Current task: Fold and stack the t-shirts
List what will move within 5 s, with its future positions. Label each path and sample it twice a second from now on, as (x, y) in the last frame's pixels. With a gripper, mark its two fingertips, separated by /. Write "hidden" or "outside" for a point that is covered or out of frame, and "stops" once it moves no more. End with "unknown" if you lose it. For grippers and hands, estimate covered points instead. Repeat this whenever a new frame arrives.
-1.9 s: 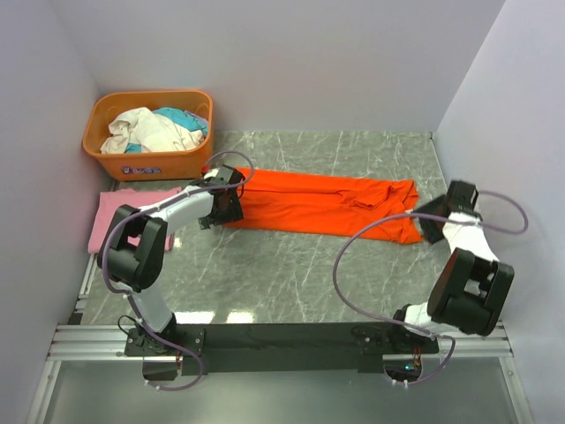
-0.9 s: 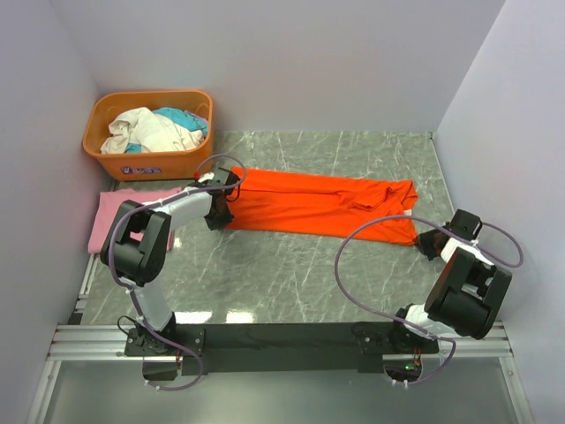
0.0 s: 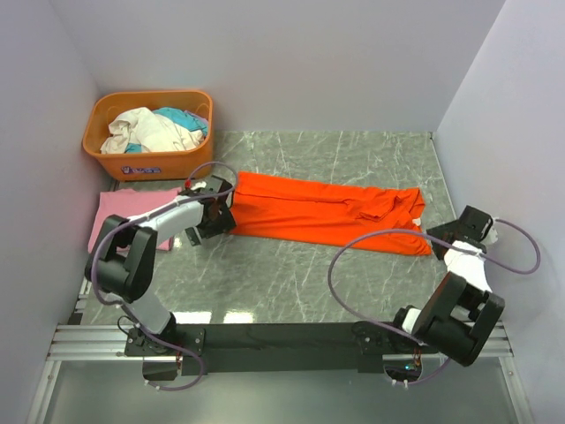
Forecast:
robot's left gripper: (201, 242)/(226, 231) (184, 213)/(213, 203) (177, 216)/(206, 206) stops
robot's right gripper: (430, 234)/(434, 246) (398, 194)/(407, 206) (392, 194)/(400, 206) (382, 194)/(391, 205) (377, 179)/(386, 190) (380, 191)/(389, 202) (372, 199)/(380, 211) (365, 189)/(373, 200) (368, 182)/(378, 192) (367, 194)/(376, 204) (355, 191)/(364, 201)

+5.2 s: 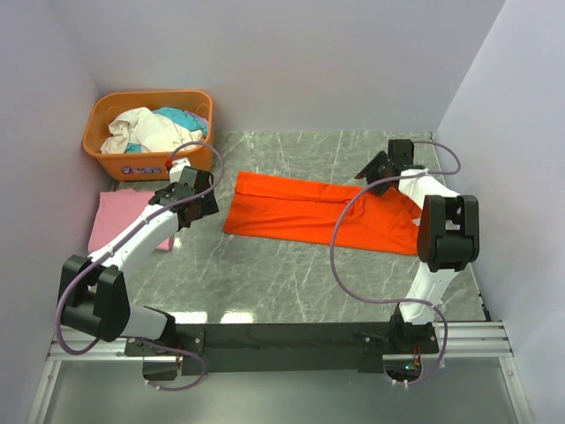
robot's left gripper: (177, 217)/(207, 208) (189, 220)/(217, 212) (208, 224)/(233, 216) (216, 227)/(238, 221) (222, 225)/(233, 220) (218, 219)/(243, 213) (240, 202)/(255, 210) (253, 203)/(262, 212) (258, 212)/(260, 214) (255, 207)/(255, 207) (251, 205)/(259, 212)
robot's right gripper: (356, 178)/(365, 188) (391, 192)/(400, 203) (416, 237)/(422, 251) (409, 242)/(413, 253) (416, 252)/(416, 252) (423, 251)/(423, 251) stops

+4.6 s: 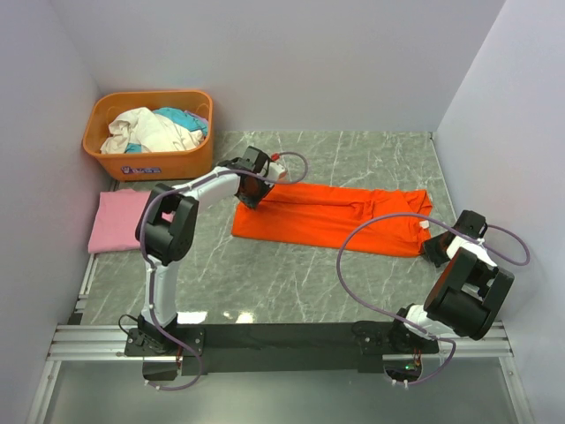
orange t-shirt: (333, 217) (335, 218) (335, 218) (335, 218) (330, 214) (322, 204) (318, 200) (315, 200) (311, 205) (304, 224) (298, 238)
robot's left gripper: (255, 208)/(255, 208) (248, 202)/(261, 212) (235, 175)/(260, 183) (231, 221)/(248, 222) (235, 234)/(248, 233) (249, 273)/(266, 270) (230, 213)/(253, 210) (234, 194)/(251, 194) (231, 208)/(246, 207) (229, 262)/(246, 260) (224, 289)/(249, 284)
robot's right gripper: (422, 253)/(422, 253) (422, 249)/(425, 255) (414, 227)/(422, 238) (389, 227)/(396, 236) (384, 209)/(392, 216) (364, 185)/(373, 190) (358, 178)/(368, 183) (320, 209)/(326, 211) (312, 218)/(318, 219) (329, 242)/(337, 243) (347, 215)/(355, 218)

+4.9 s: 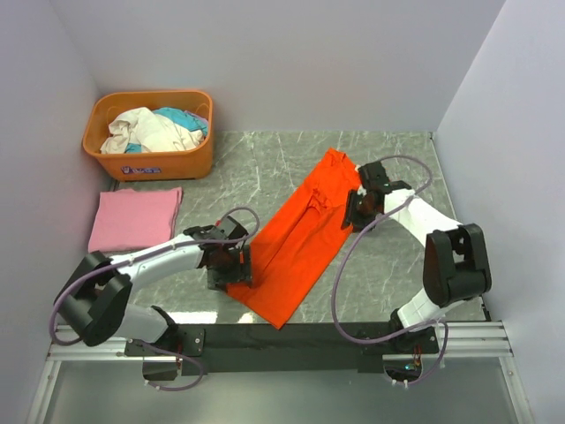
orange t-shirt: (298, 238) (298, 238) (298, 238) (304, 231) (313, 218) (313, 217) (313, 217) (313, 217) (314, 218) (314, 220) (309, 224)
robot's left gripper: (228, 290)/(251, 286) (211, 224)/(238, 216) (194, 214)/(220, 206) (194, 213)/(219, 206) (202, 234)/(228, 226) (226, 262)/(252, 256) (234, 280)/(257, 276) (236, 279)/(257, 277) (246, 279)/(256, 278) (253, 278)/(253, 278) (232, 276)/(232, 276)
robot's right gripper: (343, 228)/(352, 230) (358, 188)/(363, 193) (361, 190)/(364, 196) (358, 172)/(362, 177) (356, 153)/(364, 160) (330, 208)/(342, 209) (309, 284)/(321, 277) (301, 302)/(311, 292) (306, 304)/(314, 296) (310, 301)/(310, 301) (291, 307)/(291, 307)

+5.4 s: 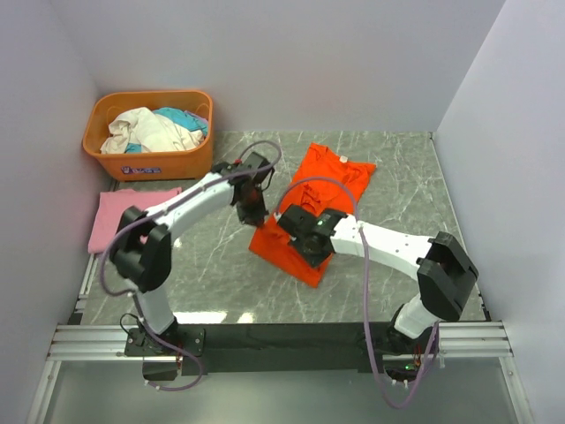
orange t-shirt: (313, 215) (315, 208) (316, 205) stops
robot's left gripper: (260, 226)/(260, 226) (274, 204)/(274, 204) (277, 203)/(277, 203) (279, 199)/(279, 199) (278, 201)/(282, 200) (258, 199)/(284, 192) (245, 225)/(272, 220) (237, 229)/(264, 224) (234, 232)/(261, 227) (234, 232)/(261, 227) (237, 237)/(261, 232)
robot's right gripper: (317, 262)/(317, 262) (329, 232)/(329, 232) (334, 221)/(334, 221) (335, 220)/(335, 220) (335, 222)/(338, 219) (346, 220)/(353, 218) (342, 211)/(350, 213) (338, 214)/(345, 217) (343, 218)/(343, 218) (347, 213)/(347, 213) (352, 220)/(357, 222)

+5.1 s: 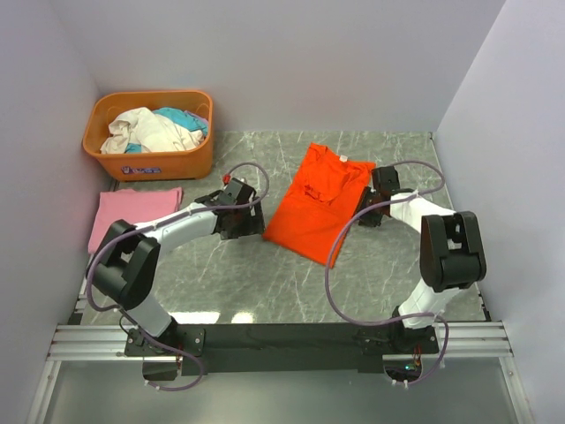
orange t-shirt: (319, 204) (319, 204) (319, 205) (304, 221) (301, 225) (301, 225) (301, 225) (301, 224) (303, 217) stops
robot's left gripper: (239, 236)/(263, 232) (253, 230)/(271, 226) (265, 240)/(265, 240) (252, 274)/(258, 271) (253, 203)/(268, 196) (259, 200)/(275, 194) (265, 185)/(280, 180) (272, 178)/(275, 177) (268, 173)/(270, 172) (252, 176)/(274, 167) (267, 257)/(280, 254)
robot's right gripper: (353, 219)/(359, 222) (346, 222)/(352, 226) (345, 222)/(352, 227) (345, 207)/(352, 211) (341, 203)/(347, 207) (338, 199)/(344, 204) (337, 186)/(342, 191) (335, 180)/(336, 182) (335, 171)/(337, 173) (342, 167)/(349, 173) (329, 250)/(332, 251)

